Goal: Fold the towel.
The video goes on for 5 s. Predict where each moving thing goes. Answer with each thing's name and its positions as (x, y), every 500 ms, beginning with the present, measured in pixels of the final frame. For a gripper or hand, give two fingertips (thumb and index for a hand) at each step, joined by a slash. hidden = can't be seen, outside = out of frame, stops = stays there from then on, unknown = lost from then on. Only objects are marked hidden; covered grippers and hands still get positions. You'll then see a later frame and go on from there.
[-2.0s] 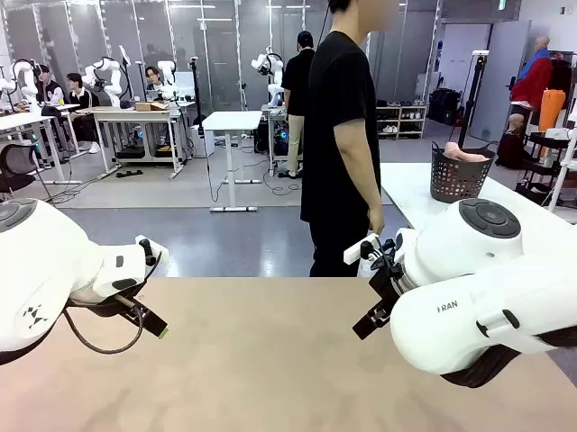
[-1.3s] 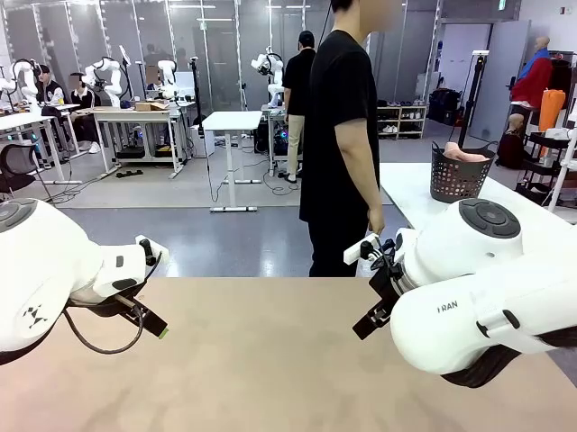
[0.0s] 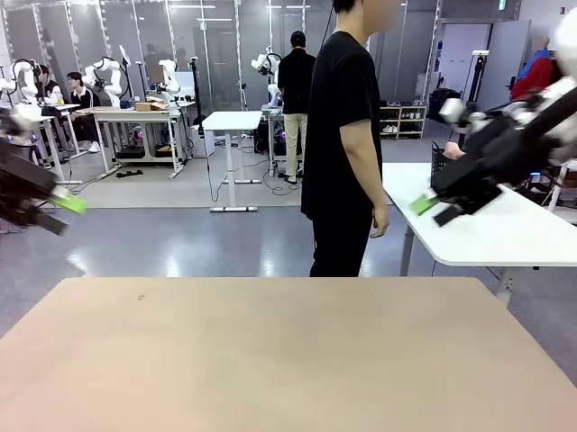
black perforated basket: (461, 175) (461, 175) (461, 175) (461, 175) (461, 175) (461, 175) (460, 175) (461, 175) (455, 186) (436, 214) (417, 241)
pink towel: (463, 167) (463, 167) (463, 167) (463, 167) (463, 167) (463, 167) (462, 168) (463, 168) (455, 179) (433, 204) (410, 229)
hand on the left: (383, 231)/(373, 237) (380, 232)/(371, 239) (380, 232)/(371, 238) (380, 232)/(369, 237) (372, 230)/(361, 236) (354, 228)/(343, 234) (355, 229)/(344, 236) (348, 237)/(339, 245) (322, 248)/(315, 256) (308, 248)/(304, 256) (295, 248)/(292, 256)
hand on the right: outside outside outside outside (398, 167)/(403, 173) (434, 152)/(429, 162) (441, 150)/(435, 162) (442, 151)/(435, 164) (445, 160)/(442, 173) (451, 181)/(456, 195) (457, 203)/(471, 216)
robot's left gripper: (71, 207)/(59, 228) outside outside outside stops
robot's right gripper: (443, 225)/(422, 210) (570, 221)/outside outside stops

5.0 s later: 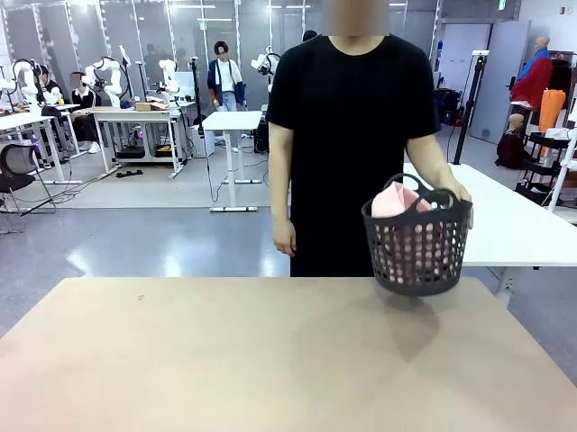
black perforated basket: (417, 241) (434, 269) stops
pink towel: (410, 229) (427, 260) (427, 262) (431, 262) (388, 243) (275, 197) (256, 302) (250, 310) (246, 309) (249, 300) (260, 281)
hand on the left: (295, 248)/(292, 256) (347, 234)/(350, 245) (431, 240)/(438, 254) (447, 234)/(446, 250) (382, 214)/(377, 233) (224, 176)/(222, 198) (247, 266)/(235, 282) (245, 262)/(226, 283) (229, 262)/(218, 269) (232, 249)/(222, 253) (239, 245)/(230, 252)
hand on the right: (457, 203)/(471, 216) (463, 237)/(479, 243) (463, 237)/(479, 243) (466, 235)/(480, 241) (471, 230)/(486, 239) (478, 223)/(496, 234) (383, 176)/(391, 190) (300, 223)/(300, 237) (283, 253)/(293, 275) (277, 244)/(291, 266) (284, 209)/(297, 222)

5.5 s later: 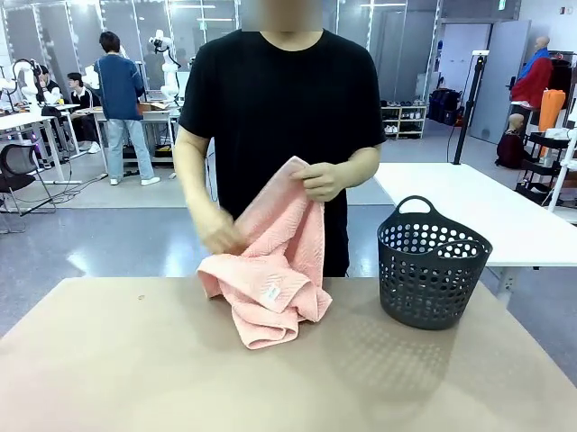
pink towel: (271, 262) (273, 258) (267, 264) (243, 237) (241, 267) (247, 263) (251, 261) (254, 259) stops
hand on the left: (245, 242)/(238, 251) (199, 221)/(203, 230) (193, 214)/(196, 222) (150, 161)/(159, 171) (147, 197)/(156, 208) (147, 189)/(159, 202) (150, 185)/(162, 199) (154, 181)/(167, 194) (155, 178)/(167, 191) (152, 175)/(163, 190) (147, 171)/(154, 186)
hand on the right: (292, 175)/(304, 177) (336, 174)/(342, 177) (341, 181)/(344, 186) (334, 149)/(327, 157) (338, 197)/(328, 205) (355, 190)/(346, 198) (364, 189)/(356, 197) (369, 189)/(362, 197) (373, 187)/(368, 195) (376, 183)/(372, 193) (378, 180)/(375, 191)
robot's left gripper: outside outside outside outside outside outside outside outside outside outside (14, 116)/(44, 78)
robot's right gripper: outside outside outside outside outside outside outside (543, 107)/(568, 103) (515, 117)/(537, 121) (508, 108)/(532, 113) (402, 94)/(416, 117)

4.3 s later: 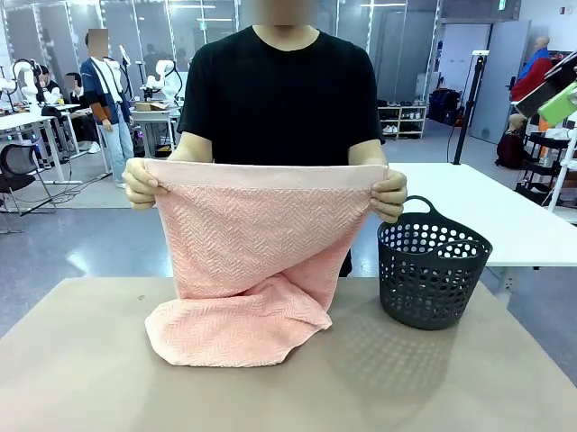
hand on the left: (154, 176)/(166, 191) (149, 173)/(158, 188) (146, 169)/(152, 184) (145, 166)/(150, 182) (146, 166)/(150, 181) (145, 166)/(150, 180) (144, 165)/(149, 179) (144, 164)/(148, 178) (144, 163)/(150, 177) (154, 180)/(162, 196) (197, 247)/(200, 260)
hand on the right: (375, 185)/(371, 193) (377, 181)/(374, 192) (378, 179)/(375, 190) (378, 177)/(375, 188) (377, 175)/(374, 185) (376, 174)/(373, 185) (376, 174)/(372, 185) (375, 174)/(372, 185) (376, 174)/(372, 185) (366, 188)/(356, 200) (331, 251)/(329, 264)
robot's left gripper: outside outside/(11, 89) (64, 125)/(96, 89) (126, 145)/(153, 111) (152, 155)/(168, 126) (160, 176)/(174, 148) (173, 190)/(175, 185) (175, 190)/(175, 190) stops
robot's right gripper: (521, 114)/(544, 117) (437, 88)/(454, 105) (384, 99)/(395, 127) (378, 103)/(379, 133) (359, 120)/(358, 150) (346, 156)/(346, 184) (341, 190)/(342, 203) (340, 199)/(341, 201) stops

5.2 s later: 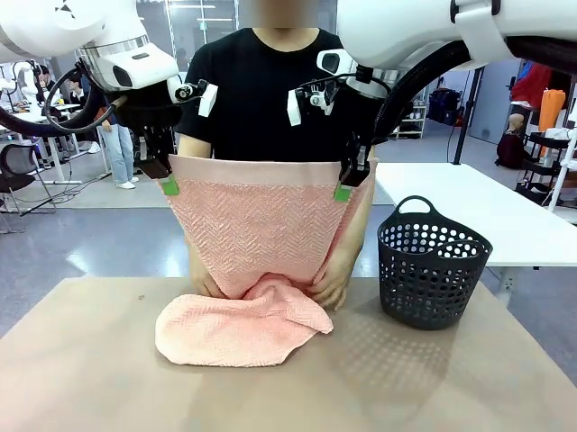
pink towel: (258, 257) (258, 257) (260, 236) (266, 232) (264, 247) (262, 261) (261, 264) (261, 264) (261, 263) (260, 256) (259, 253)
hand on the left: (223, 287)/(223, 298) (225, 287)/(219, 299) (202, 247)/(201, 261) (199, 242)/(201, 256) (207, 251)/(209, 265) (215, 259)/(217, 274) (226, 257)/(231, 271) (228, 253)/(233, 266) (215, 238)/(221, 251) (199, 220)/(205, 233) (190, 205)/(196, 219)
hand on the right: (310, 288)/(315, 302) (320, 278)/(320, 293) (354, 255)/(350, 269) (361, 261)/(358, 277) (352, 260)/(347, 275) (343, 259)/(337, 274) (337, 256)/(330, 270) (333, 252)/(326, 265) (341, 237)/(333, 251) (351, 222)/(344, 235) (357, 208)/(350, 221)

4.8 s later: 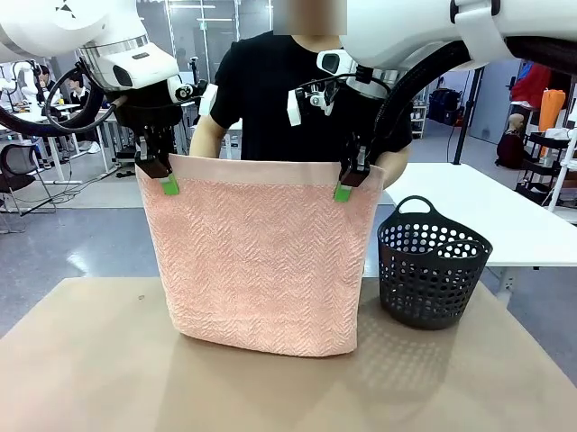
pink towel: (260, 253) (259, 253) (259, 253) (259, 252) (259, 251) (259, 251) (260, 251) (260, 253) (262, 252) (264, 243) (264, 240)
hand on the left: (192, 212)/(198, 225) (187, 196)/(193, 209) (163, 177)/(163, 189) (143, 160)/(136, 173) (142, 157)/(134, 171) (145, 159)/(149, 172) (146, 158)/(149, 171) (148, 160)/(151, 172) (149, 161)/(154, 172) (148, 149)/(155, 163) (140, 142)/(153, 156)
hand on the right: (356, 215)/(349, 228) (359, 198)/(352, 210) (368, 181)/(370, 194) (375, 166)/(384, 181) (370, 161)/(376, 178) (369, 162)/(367, 174) (369, 161)/(367, 173) (370, 162)/(367, 174) (371, 160)/(367, 171) (371, 145)/(367, 156) (375, 138)/(368, 148)
robot's left gripper: (174, 193)/(175, 192) (174, 193)/(175, 192) (174, 193)/(175, 192) (174, 193)/(175, 192) (174, 193)/(175, 192) (175, 192)/(175, 192) (175, 192)/(175, 192) (171, 196)/(177, 183) (166, 176)/(175, 153) (159, 148)/(169, 114) (165, 157)/(176, 125)
robot's right gripper: (340, 199)/(340, 200) (340, 199)/(340, 200) (340, 199)/(340, 200) (340, 199)/(340, 200) (340, 199)/(340, 200) (340, 199)/(340, 200) (340, 199)/(340, 200) (340, 191)/(341, 205) (342, 163)/(343, 183) (351, 112)/(351, 148) (345, 128)/(345, 162)

